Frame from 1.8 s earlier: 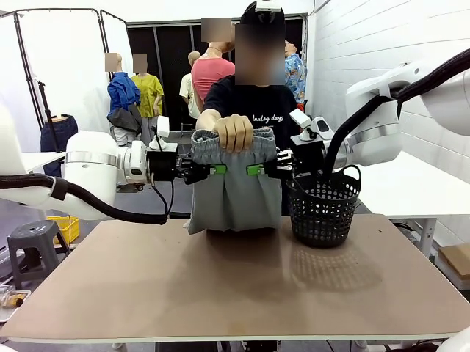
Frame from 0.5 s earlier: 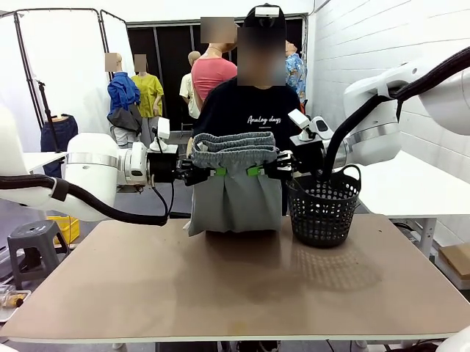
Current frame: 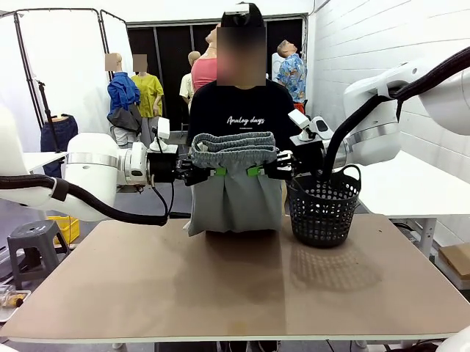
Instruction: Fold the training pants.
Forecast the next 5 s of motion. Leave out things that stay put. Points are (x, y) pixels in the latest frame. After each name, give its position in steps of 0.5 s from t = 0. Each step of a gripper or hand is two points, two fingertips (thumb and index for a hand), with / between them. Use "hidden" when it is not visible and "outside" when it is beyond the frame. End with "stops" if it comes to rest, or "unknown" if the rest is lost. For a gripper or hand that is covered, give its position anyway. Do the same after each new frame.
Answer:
hand on the right: outside outside outside outside outside outside outside outside outside (271, 137)/(269, 144) (269, 147)/(268, 153)

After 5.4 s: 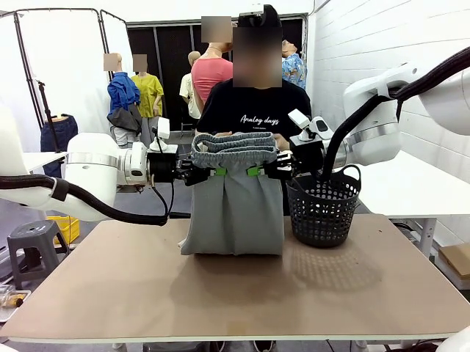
hand on the left: (231, 133)/(230, 139) (221, 135)/(225, 139) (220, 150)/(222, 156) (220, 145)/(223, 152) (222, 138)/(223, 143) (221, 135)/(220, 139) (204, 123)/(206, 126) (200, 125)/(199, 130) (201, 133)/(195, 138) stops
hand on the right: (271, 136)/(270, 142) (275, 137)/(272, 144) (269, 147)/(269, 154) (270, 146)/(270, 153) (271, 137)/(273, 144) (272, 132)/(273, 138) (269, 122)/(266, 128) (257, 124)/(252, 128) (243, 131)/(236, 130) (243, 144)/(237, 155) (242, 143)/(236, 155)

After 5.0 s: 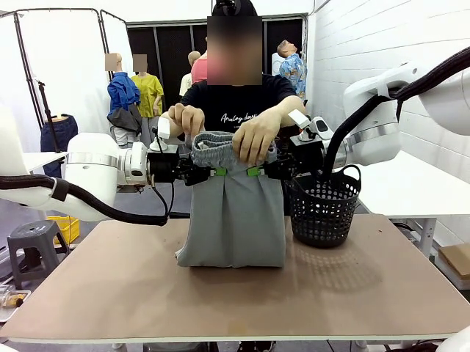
hand on the left: (201, 134)/(194, 138) (216, 136)/(217, 142) (229, 138)/(236, 146) (232, 141)/(239, 150) stops
hand on the right: (242, 143)/(236, 155) (241, 139)/(234, 150) (241, 137)/(233, 147) (254, 131)/(250, 140) (299, 96)/(309, 96) outside outside outside outside outside outside
robot's right gripper: (247, 171)/(247, 172) (247, 171)/(248, 172) (248, 170)/(248, 171) (248, 170)/(248, 171) (247, 170)/(248, 171) (247, 171)/(248, 172) (247, 171)/(248, 172) (247, 171)/(248, 172) (247, 171)/(248, 172) (247, 168)/(250, 174) (248, 165)/(255, 178)

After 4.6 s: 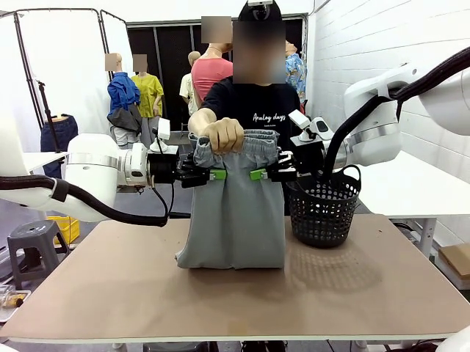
hand on the left: (234, 140)/(239, 148) (234, 139)/(239, 148) (235, 139)/(240, 147) (236, 140)/(241, 147) (235, 139)/(240, 147) (238, 139)/(243, 147) (242, 139)/(246, 147) (242, 139)/(246, 148) (244, 141)/(247, 150) (249, 144)/(252, 153) (249, 147)/(252, 156)
robot's left gripper: (226, 174)/(226, 167) (222, 179)/(222, 163) (219, 182)/(220, 164) (213, 183)/(212, 166) (211, 179)/(205, 162) (210, 176)/(202, 160) (206, 176)/(196, 159) (211, 180)/(204, 163) (212, 185)/(208, 166) (215, 183)/(213, 167) (219, 187)/(216, 173)
robot's right gripper: (247, 168)/(250, 175) (249, 164)/(256, 178) (250, 163)/(257, 178) (257, 162)/(262, 177) (264, 156)/(265, 171) (270, 156)/(268, 171) (275, 155)/(270, 170) (266, 158)/(264, 172) (264, 168)/(268, 180) (262, 170)/(266, 183) (258, 173)/(261, 187)

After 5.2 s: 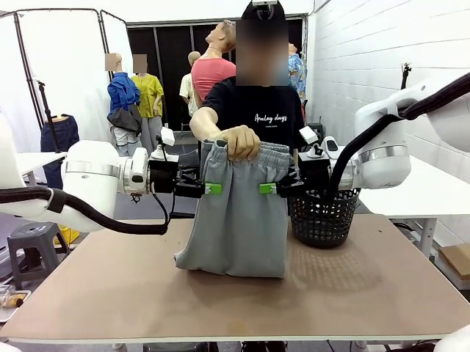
hand on the left: (249, 148)/(251, 158) (248, 150)/(250, 159) (246, 147)/(248, 157) (245, 147)/(247, 157) (243, 148)/(246, 157) (246, 147)/(248, 153) (255, 142)/(255, 141) (265, 136)/(261, 130) outside outside outside
robot's left gripper: (222, 189)/(220, 175) (229, 190)/(228, 176) (238, 190)/(237, 177) (237, 179)/(234, 171) (236, 181)/(235, 177) (235, 181)/(235, 180) stops
robot's right gripper: (256, 174)/(259, 188) (249, 175)/(251, 187) (245, 171)/(247, 183) (244, 172)/(246, 180) (246, 179)/(247, 181) stops

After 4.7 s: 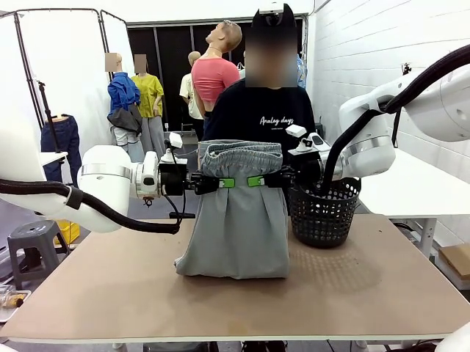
grey training pants: (238, 212) (238, 212) (238, 212) (238, 212) (238, 212) (237, 210) (236, 209) (236, 207) (235, 192) (234, 177) (233, 172)
black perforated basket: (323, 208) (323, 208) (323, 208) (323, 208) (323, 208) (323, 200) (322, 192) (322, 184) (344, 178) (366, 173) (383, 168)
hand on the left: outside outside outside outside outside outside outside (302, 179)/(308, 189) (330, 170)/(341, 179) (359, 161)/(374, 168) (383, 154)/(400, 163)
robot's left gripper: (235, 182)/(234, 181) (235, 182)/(234, 181) (235, 182)/(234, 181) (235, 182)/(234, 181) (235, 182)/(234, 181) (235, 182)/(234, 181) (235, 183)/(234, 182) (233, 174)/(232, 173) (231, 147)/(231, 146) (229, 119)/(229, 118) (230, 130)/(229, 129)
robot's right gripper: (247, 181)/(248, 182) (247, 181)/(248, 182) (247, 181)/(248, 182) (247, 181)/(248, 182) (247, 181)/(248, 182) (247, 181)/(248, 182) (247, 181)/(248, 182) (243, 171)/(244, 172) (241, 144)/(242, 145) (239, 117)/(239, 118) (239, 131)/(240, 132)

